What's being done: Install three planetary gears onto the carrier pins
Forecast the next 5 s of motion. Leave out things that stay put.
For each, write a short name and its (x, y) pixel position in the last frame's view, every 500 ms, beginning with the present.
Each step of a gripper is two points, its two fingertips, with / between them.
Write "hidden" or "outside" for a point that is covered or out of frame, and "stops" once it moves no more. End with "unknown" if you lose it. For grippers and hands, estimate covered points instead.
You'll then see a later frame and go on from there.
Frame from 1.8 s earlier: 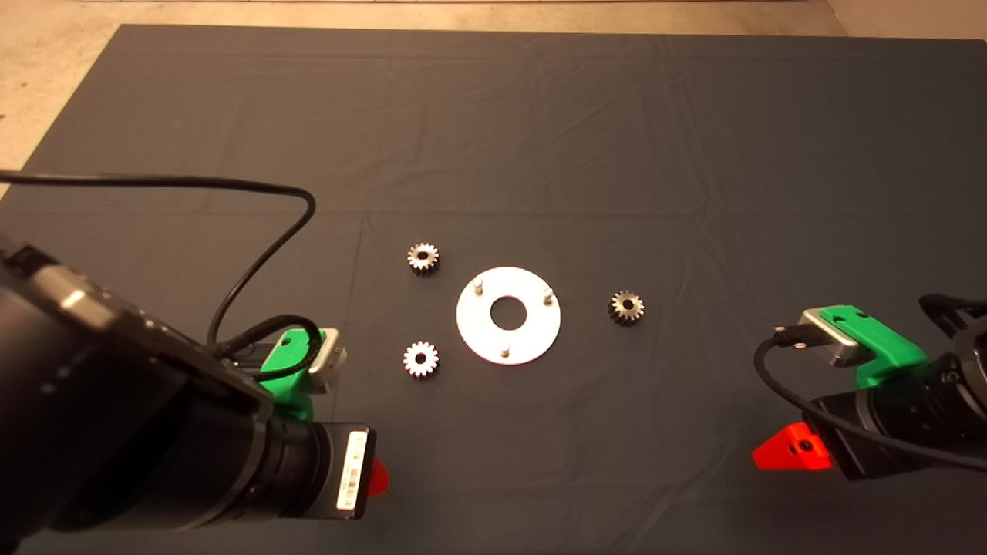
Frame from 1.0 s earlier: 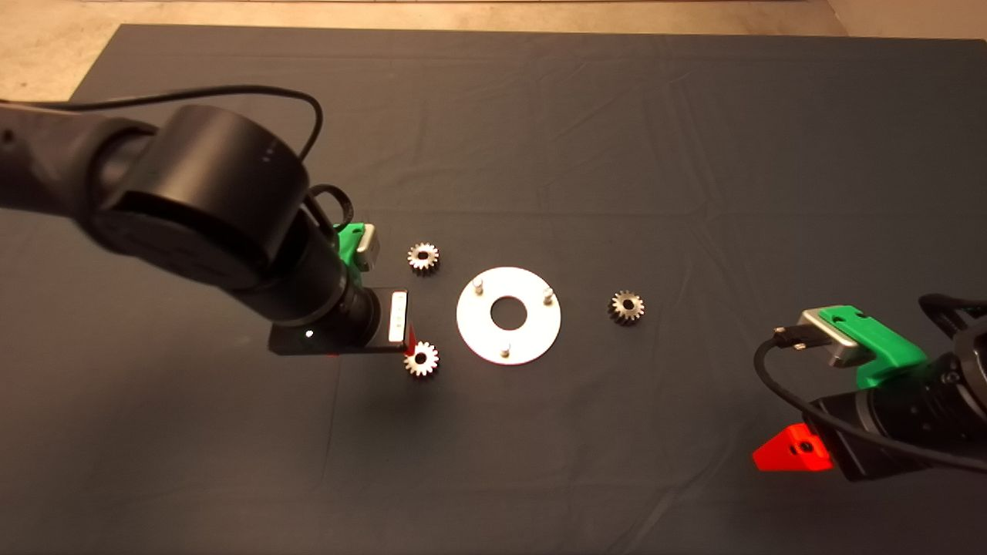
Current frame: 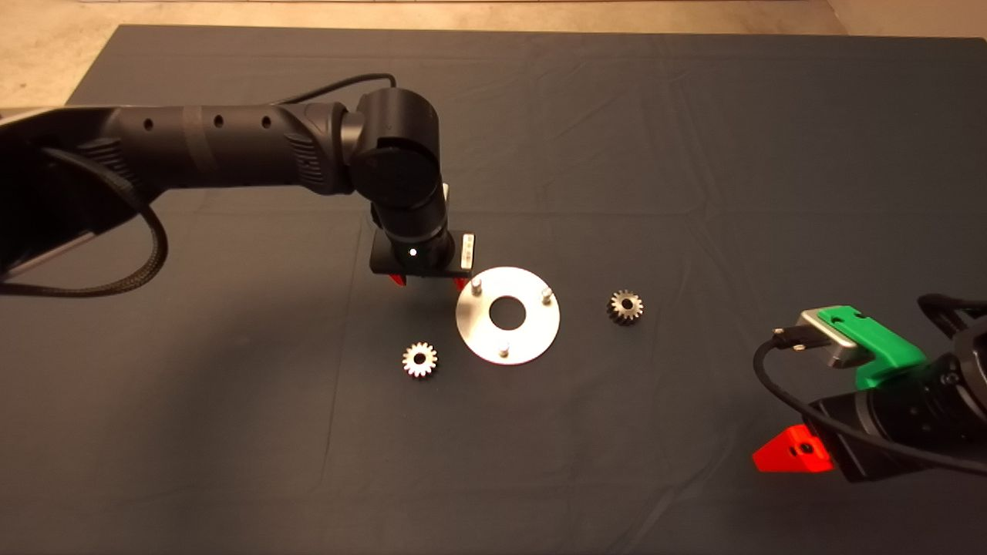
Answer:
robot's left gripper: (409, 279)/(454, 279) (398, 259)/(447, 259) (397, 247)/(448, 248) (390, 243)/(440, 245) (389, 255)/(439, 256) (392, 254)/(439, 255) (400, 254)/(440, 255) (401, 254)/(438, 255) (407, 257)/(437, 257) stops

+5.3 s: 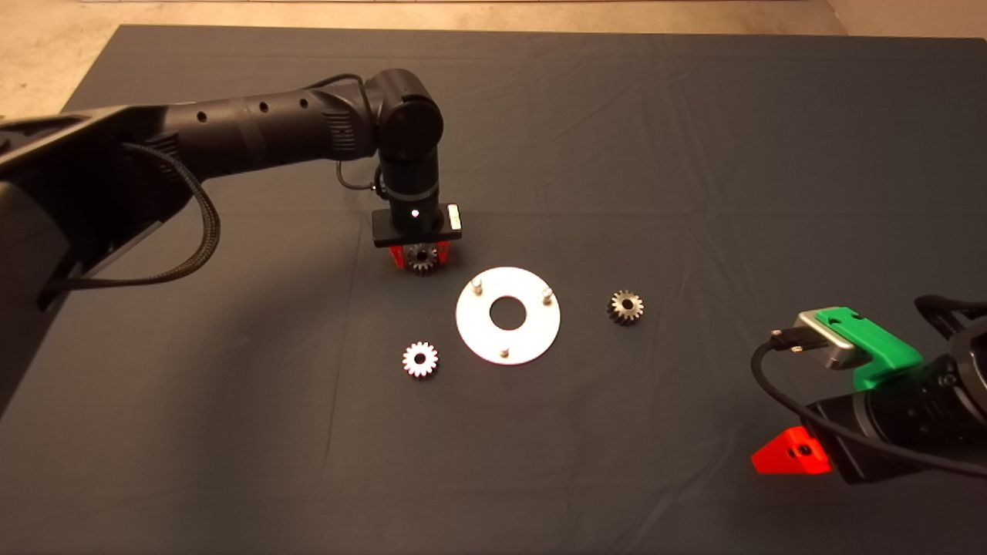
small steel gear: (423, 257) (423, 257) (422, 257) (420, 258) (420, 259) (432, 261) (444, 263) (452, 259) (456, 249) (458, 249) (462, 257)
robot's left gripper: (409, 264)/(437, 260) (412, 265)/(435, 259) (413, 265)/(434, 260) (413, 265)/(432, 261) (411, 265)/(430, 262) (411, 260)/(430, 258) (441, 267)/(460, 265) (443, 263)/(462, 262) (449, 248)/(469, 247) (452, 252)/(472, 252) (451, 264)/(471, 264)
robot's right gripper: (762, 464)/(850, 442) (762, 463)/(850, 442) (762, 464)/(850, 442) (762, 468)/(849, 445) (762, 468)/(850, 446) (762, 468)/(850, 446) (762, 468)/(849, 446) (761, 468)/(848, 446) (759, 479)/(845, 456) stops

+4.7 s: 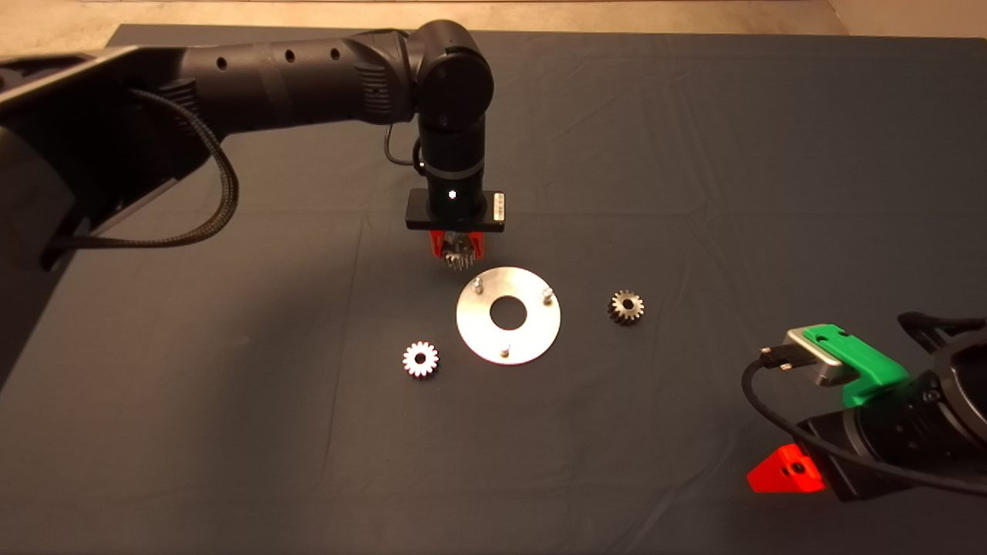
small steel gear: (458, 250) (465, 260) (472, 271) (471, 272) (470, 272) (470, 272) (474, 278) (475, 282) stops
robot's left gripper: (452, 257)/(472, 256) (452, 267)/(471, 266) (467, 272)/(486, 271) (464, 272)/(483, 272) (464, 273)/(482, 273) (464, 273)/(483, 272) (468, 278)/(487, 278) (470, 284)/(489, 284) stops

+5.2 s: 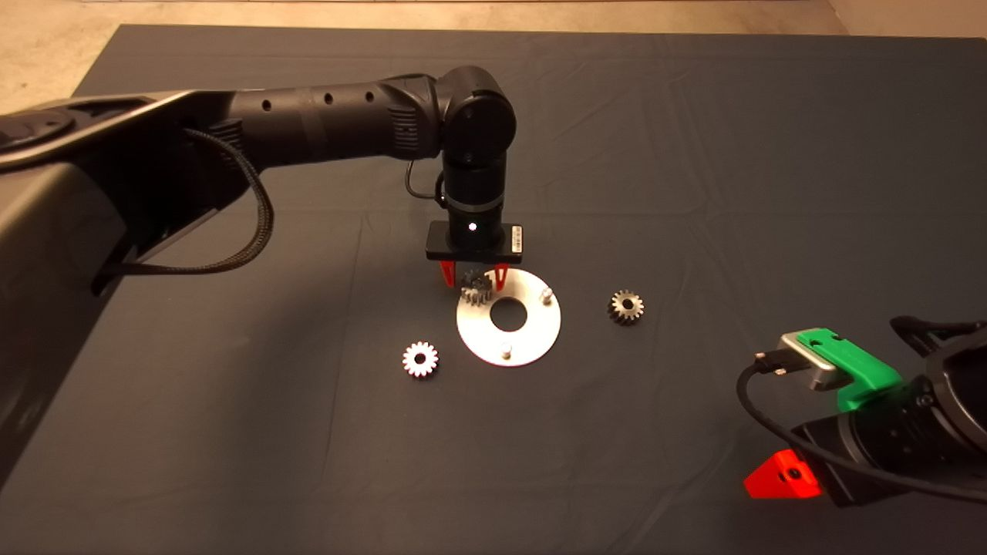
robot's left gripper: (461, 284)/(495, 283) (432, 264)/(475, 263) (371, 293)/(417, 290) (364, 321)/(421, 310) (377, 346)/(442, 336) (380, 354)/(444, 344) (409, 378)/(472, 371) (412, 372)/(473, 369) (409, 364)/(469, 363) (408, 359)/(461, 359) (403, 358)/(456, 358)

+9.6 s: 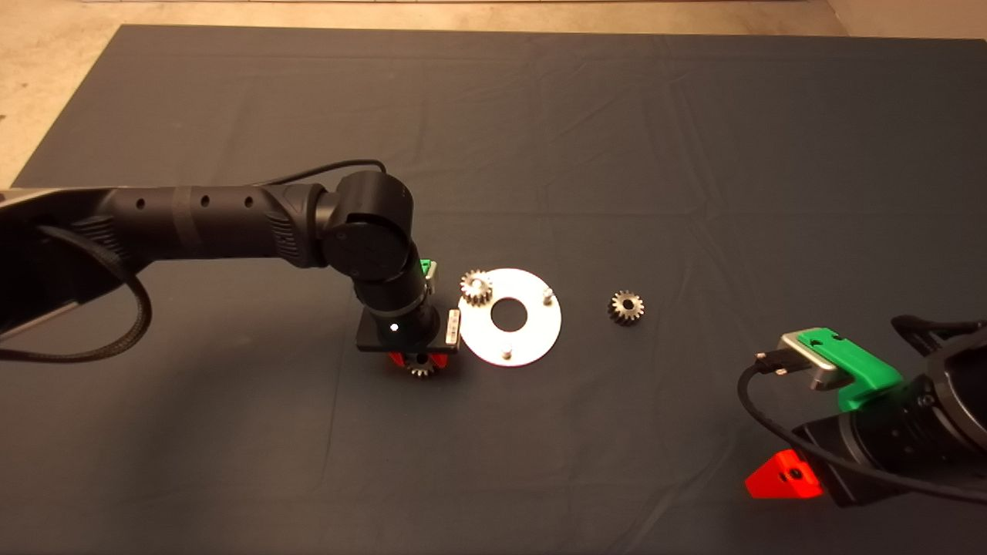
small steel gear: (419, 361) (419, 361) (419, 362) (434, 355) (450, 346) (467, 341) (493, 340) (497, 339) (510, 337) stops
robot's left gripper: (415, 359)/(437, 358) (416, 361)/(435, 361) (416, 362)/(434, 361) (425, 341)/(443, 341) (454, 344)/(473, 344) (458, 334)/(477, 334) (483, 335)/(503, 336) (489, 335)/(508, 337) (505, 333)/(524, 336) stops

